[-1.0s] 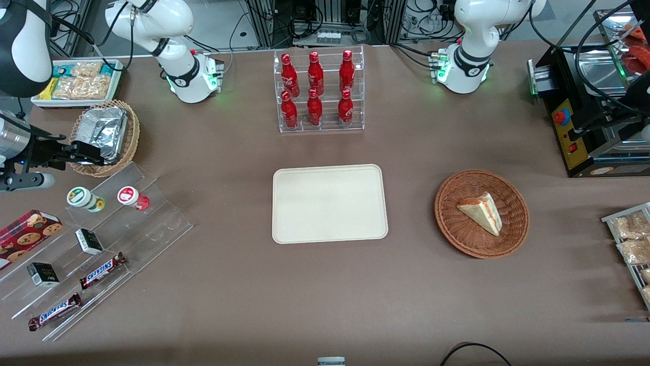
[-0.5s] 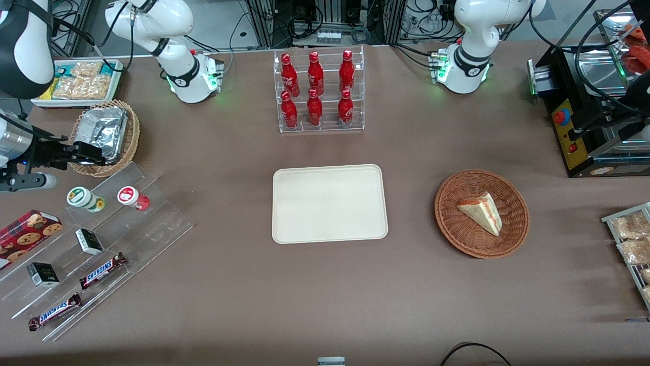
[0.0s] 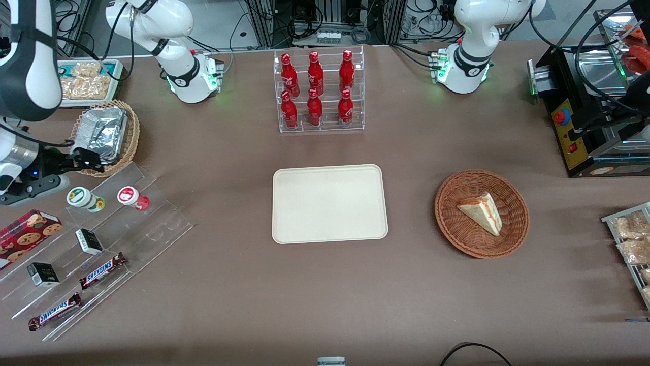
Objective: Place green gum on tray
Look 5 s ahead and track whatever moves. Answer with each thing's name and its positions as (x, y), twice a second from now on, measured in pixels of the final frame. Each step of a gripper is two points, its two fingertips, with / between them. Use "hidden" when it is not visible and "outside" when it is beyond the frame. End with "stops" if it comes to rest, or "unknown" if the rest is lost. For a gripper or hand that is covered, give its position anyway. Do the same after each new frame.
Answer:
green gum bottle: (86, 199) (86, 199) (86, 199) (86, 199) (86, 199) (85, 198) (120, 198) (188, 192) hidden hidden hidden
gripper: (70, 182)/(102, 170) (57, 200)/(85, 177) (58, 205)/(86, 182) (67, 210)/(93, 188) (77, 207)/(93, 194) (73, 206)/(90, 192) (109, 206)/(127, 193) (182, 195)/(200, 186) (245, 188)/(263, 183) (289, 187)/(307, 184) (313, 188)/(329, 187)

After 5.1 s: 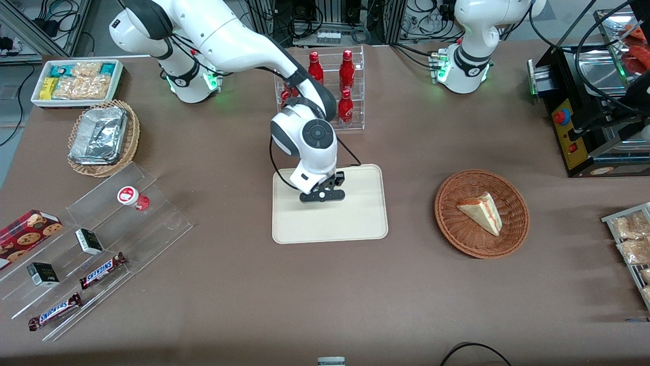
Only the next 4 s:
gripper: (313, 190)/(330, 189) (315, 195)/(331, 194) (316, 196)/(341, 194) (315, 198)/(341, 194) (312, 197)/(338, 193) (305, 192)/(332, 188) (272, 184)/(302, 177) (222, 189)/(255, 181) (147, 197)/(182, 192)

